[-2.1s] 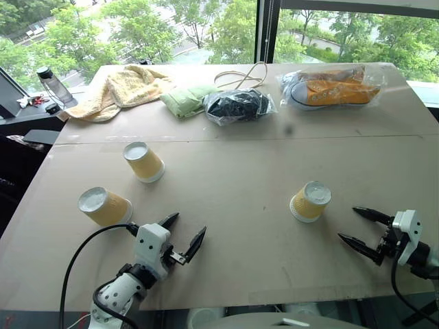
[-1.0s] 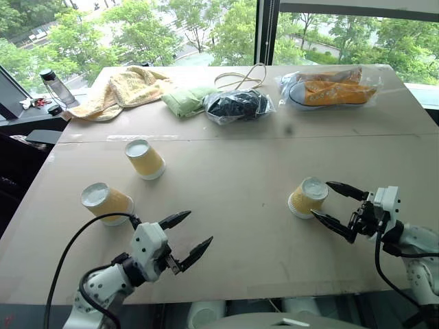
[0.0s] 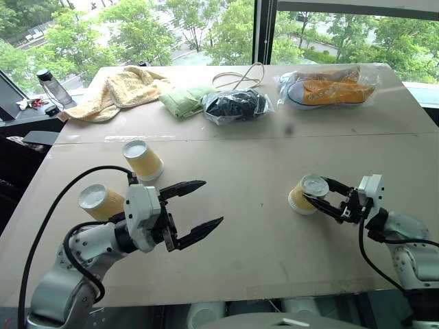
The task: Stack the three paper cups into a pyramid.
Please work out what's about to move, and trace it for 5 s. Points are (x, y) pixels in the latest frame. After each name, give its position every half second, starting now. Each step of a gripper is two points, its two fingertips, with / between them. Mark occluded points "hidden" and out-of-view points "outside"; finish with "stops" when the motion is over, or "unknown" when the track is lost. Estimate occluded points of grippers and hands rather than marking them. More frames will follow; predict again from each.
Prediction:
yellow paper cup: (308, 195) (296, 180) (287, 168) (288, 168) (288, 168) (288, 168) (288, 168) (290, 168) (293, 168) (290, 168) (294, 169)
yellow paper cup: (106, 206) (103, 206) (100, 207) (100, 207) (100, 207) (100, 207) (99, 206) (135, 188) (217, 155) (255, 164) (265, 167)
left gripper: (206, 182)/(224, 217) (208, 180)/(226, 213) (204, 177)/(224, 207) (167, 179)/(199, 196) (88, 199)/(133, 190) (69, 202)/(113, 192) (69, 196)/(107, 186) (113, 176)/(141, 173) (207, 137)/(228, 148) (253, 144)/(268, 157) (257, 141)/(274, 157)
right gripper: (319, 177)/(303, 195) (307, 163)/(290, 179) (300, 149)/(283, 167) (308, 147)/(293, 174) (289, 166)/(286, 206) (288, 169)/(285, 209) (289, 169)/(285, 210) (299, 170)/(292, 207) (321, 171)/(309, 203) (330, 171)/(315, 199) (330, 171)/(315, 199)

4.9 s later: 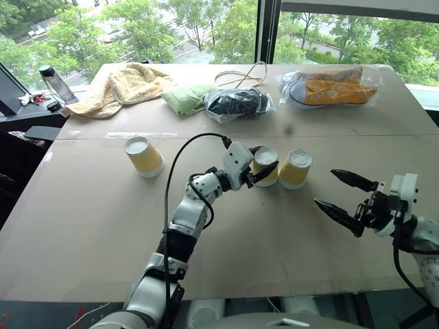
yellow paper cup: (144, 158) (144, 158) hidden (144, 158) (144, 158) (147, 148) (244, 125) (285, 137) (288, 141) (287, 141) (280, 141)
left gripper: (264, 147)/(279, 161) (229, 120)/(253, 139) (140, 112)/(180, 121) (116, 145)/(155, 146) (122, 149)/(158, 148) (130, 141)/(157, 139) (239, 108)/(256, 121) (284, 115)/(298, 137) (288, 119)/(301, 142) (280, 114)/(297, 144) (244, 101)/(266, 126)
right gripper: (330, 171)/(314, 199) (330, 171)/(316, 200) (333, 172)/(320, 202) (322, 161)/(313, 196) (318, 160)/(311, 196) (323, 161)/(313, 197) (357, 180)/(341, 207) (372, 191)/(354, 216) (373, 188)/(356, 216) (374, 179)/(357, 208) (368, 179)/(350, 205)

